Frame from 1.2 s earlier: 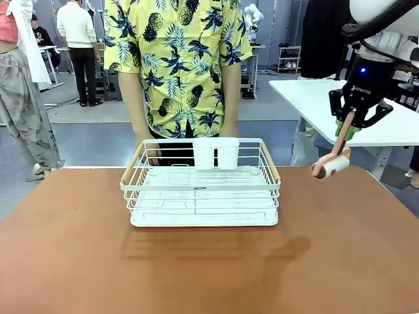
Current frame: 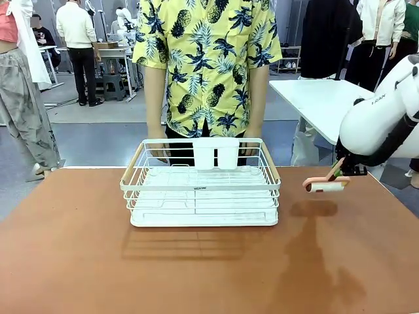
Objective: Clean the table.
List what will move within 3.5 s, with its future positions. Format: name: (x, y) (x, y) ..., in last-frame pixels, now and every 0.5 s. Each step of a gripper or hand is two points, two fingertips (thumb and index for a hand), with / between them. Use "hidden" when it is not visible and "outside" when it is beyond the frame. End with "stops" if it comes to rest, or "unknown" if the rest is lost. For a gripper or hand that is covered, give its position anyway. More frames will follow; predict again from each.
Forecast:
pink lint roller: (329, 181) (330, 186) (330, 191) (331, 197) (332, 204) stops
human hand on the left: (169, 154)/(166, 163) (170, 153)/(167, 161) (171, 151)/(168, 160) (168, 152)/(166, 160) (166, 152)/(163, 160) (162, 153)/(159, 161) stops
human hand on the right: (242, 151)/(246, 158) (242, 151)/(246, 159) (242, 152)/(246, 159) (240, 151)/(244, 159) (239, 151)/(241, 159) (233, 151)/(236, 159) stops
robot's right gripper: (339, 173)/(337, 167) (339, 180)/(337, 174) (340, 184)/(337, 176) (342, 191)/(336, 166) (349, 187)/(338, 162) (355, 184)/(343, 159) stops

